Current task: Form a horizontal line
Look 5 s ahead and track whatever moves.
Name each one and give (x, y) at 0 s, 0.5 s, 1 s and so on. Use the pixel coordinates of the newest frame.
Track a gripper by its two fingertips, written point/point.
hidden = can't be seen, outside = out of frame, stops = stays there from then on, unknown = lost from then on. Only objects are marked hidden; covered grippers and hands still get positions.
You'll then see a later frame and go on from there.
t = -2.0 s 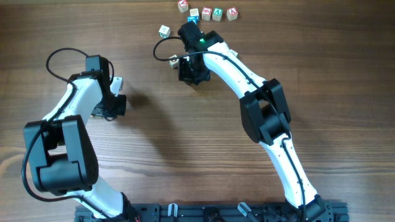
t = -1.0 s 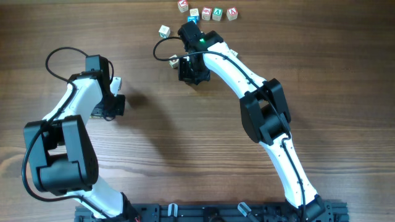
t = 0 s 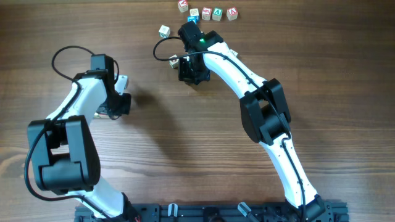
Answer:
left gripper: (117, 110)/(121, 110) (115, 100)/(119, 100) (94, 94)/(98, 93) (78, 94)/(83, 92) (76, 104)/(81, 101) (77, 111)/(84, 108) stops
right gripper: (186, 80)/(197, 84) (186, 80)/(197, 84) (185, 80)/(195, 84) (201, 82)/(211, 78) (245, 87)/(253, 65) (291, 98)/(297, 61) (291, 109)/(293, 68) (295, 92)/(297, 52) (313, 84)/(314, 29) (310, 94)/(353, 70) (298, 108)/(343, 98)

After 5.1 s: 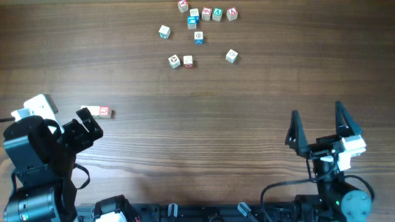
left gripper: (79, 112)/(86, 109) (79, 112)/(86, 109) (79, 112)/(86, 109) (79, 112)/(86, 109) (84, 113)/(98, 110) (91, 115)/(119, 111) (95, 117)/(130, 113) (94, 119)/(129, 113) stops
right gripper: (295, 110)/(338, 102) (296, 110)/(336, 107) (298, 109)/(334, 112) stops

